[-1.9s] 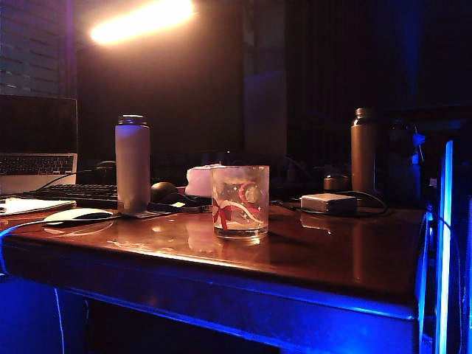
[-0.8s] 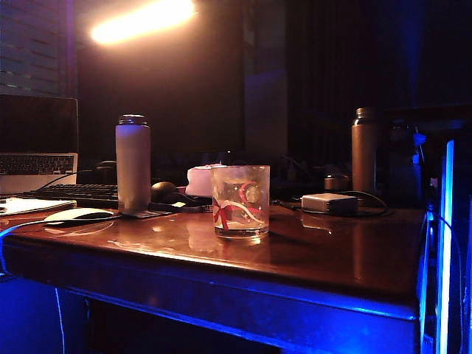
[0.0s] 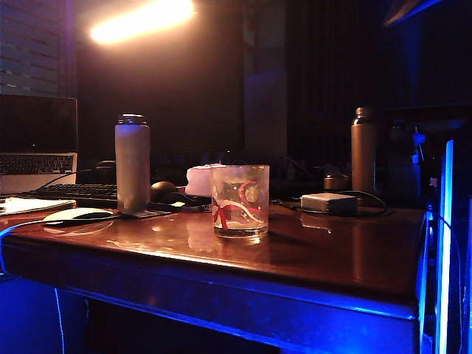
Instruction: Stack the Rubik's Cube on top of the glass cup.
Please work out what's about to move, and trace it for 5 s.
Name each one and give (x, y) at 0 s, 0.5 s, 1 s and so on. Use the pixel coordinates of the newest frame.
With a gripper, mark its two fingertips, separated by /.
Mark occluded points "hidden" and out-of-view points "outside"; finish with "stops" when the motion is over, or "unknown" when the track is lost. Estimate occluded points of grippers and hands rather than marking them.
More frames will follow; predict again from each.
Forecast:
robot's right gripper: (397, 13)/(397, 13) (289, 75)/(289, 75) (253, 134)/(253, 134) (214, 162)/(247, 159) (213, 193)/(247, 188) (212, 199)/(246, 193) (216, 200)/(251, 192) (224, 187)/(259, 183) (224, 191)/(260, 192) (225, 195)/(262, 197) (232, 204)/(256, 205)

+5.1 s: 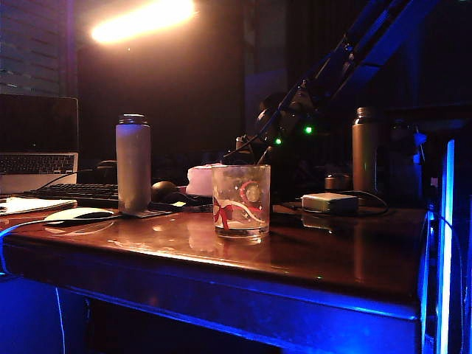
Rubik's Cube: (256, 191) (260, 180) (271, 103) (270, 95) (263, 105) (253, 124) (247, 144) (246, 148) stops
robot's right gripper: (232, 204)/(256, 205) (236, 193)/(260, 193) (246, 108)/(271, 111) (241, 101)/(266, 109) (236, 113)/(261, 126) (222, 130)/(248, 143) (221, 157)/(248, 169) (218, 162)/(246, 173) (209, 150)/(250, 167) (218, 52)/(227, 58) outside

